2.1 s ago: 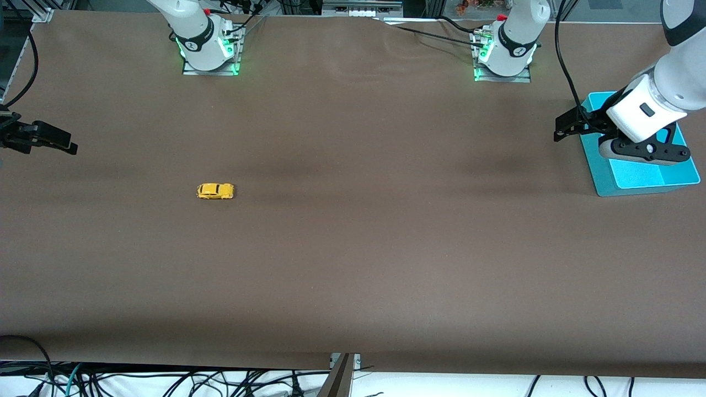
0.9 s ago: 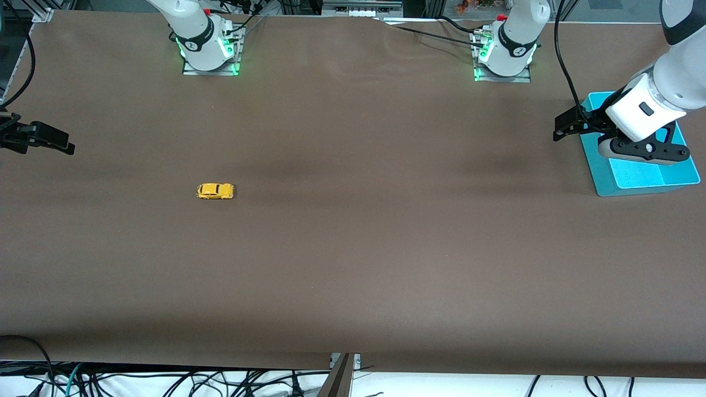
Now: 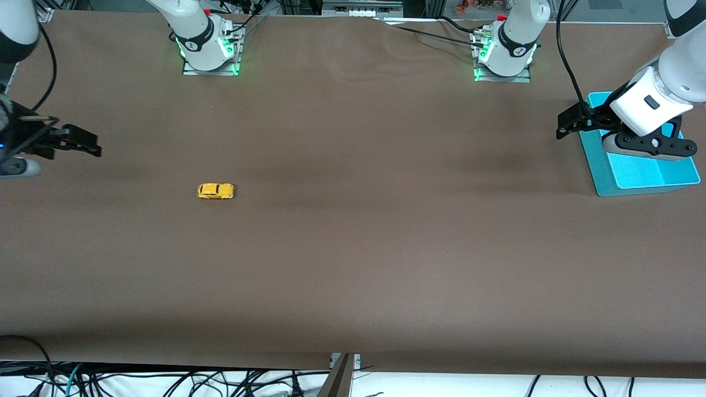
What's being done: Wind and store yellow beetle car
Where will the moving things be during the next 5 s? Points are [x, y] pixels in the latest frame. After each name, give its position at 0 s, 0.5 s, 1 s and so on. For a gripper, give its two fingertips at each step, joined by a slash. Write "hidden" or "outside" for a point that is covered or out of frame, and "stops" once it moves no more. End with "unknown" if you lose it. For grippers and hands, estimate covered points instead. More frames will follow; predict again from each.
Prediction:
yellow beetle toy car: [216, 191] [216, 191] [216, 191] [216, 191] [216, 191] [216, 191] [216, 191] [216, 192] [210, 193] [182, 195] [153, 196]
robot's right gripper: [55, 154]/[97, 152] [117, 158]/[156, 149] [157, 177]/[185, 155] [179, 194]/[195, 166] [192, 203]/[199, 175] [200, 208]/[203, 181] [207, 205]/[210, 180] [209, 199]/[210, 187] [208, 198]/[209, 187] [172, 200]/[174, 188] [143, 201]/[146, 189]

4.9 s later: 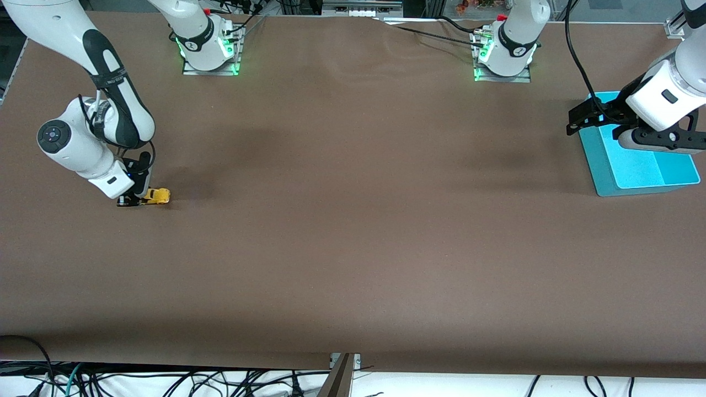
yellow beetle toy car: [152, 196] [161, 196] [264, 194] [433, 190] [515, 188] [572, 186] stops
robot's left gripper: [569, 131]/[611, 134] [570, 131]/[612, 134] [570, 131]/[612, 134] [570, 131]/[612, 134] [571, 131]/[613, 134] [572, 131]/[614, 134] [574, 131]/[616, 134] [573, 131]/[615, 134] [574, 144]/[612, 146] [571, 164]/[606, 173] [567, 163]/[595, 180]
robot's right gripper: [144, 200]/[146, 189] [141, 205]/[145, 186] [121, 214]/[127, 185] [106, 219]/[116, 188] [95, 216]/[116, 186] [95, 207]/[125, 184] [104, 175]/[141, 164] [79, 176]/[121, 167] [54, 189]/[99, 181] [38, 168]/[85, 161] [49, 155]/[94, 153]

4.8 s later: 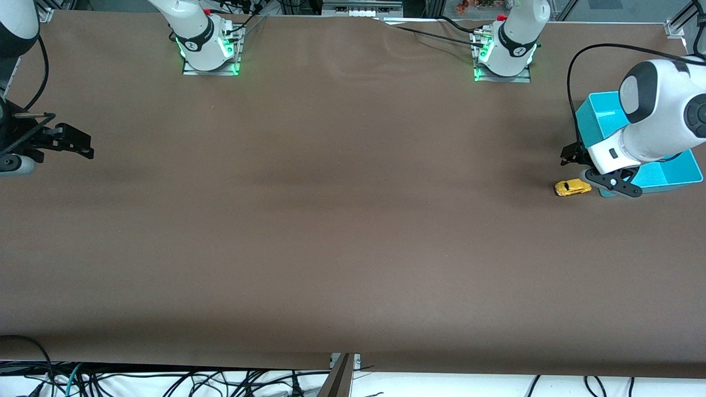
yellow beetle toy car: [572, 186] [572, 186] [572, 186] [572, 186] [576, 188] [592, 175] [615, 153] [625, 130] [626, 112] [614, 120] [613, 120]
robot's left gripper: [564, 163]/[596, 175] [570, 169]/[593, 191] [567, 171]/[580, 197] [563, 173]/[575, 198] [568, 181]/[573, 195] [577, 176]/[581, 192] [604, 151]/[609, 167] [631, 114]/[634, 129] [622, 106]/[625, 119] [610, 114]/[613, 128] [608, 109]/[612, 131]

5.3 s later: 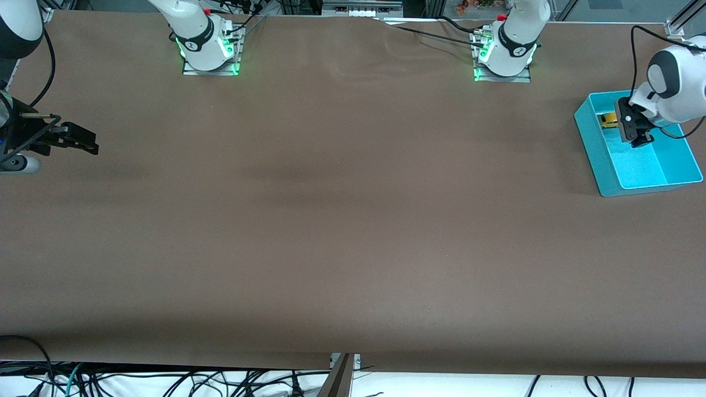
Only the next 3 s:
robot's left gripper: [620, 113]/[626, 139] [643, 114]/[654, 144] [643, 128]/[671, 155] [616, 123]/[658, 142] [583, 132]/[628, 137] [588, 140]/[633, 146] [590, 137]/[634, 140]

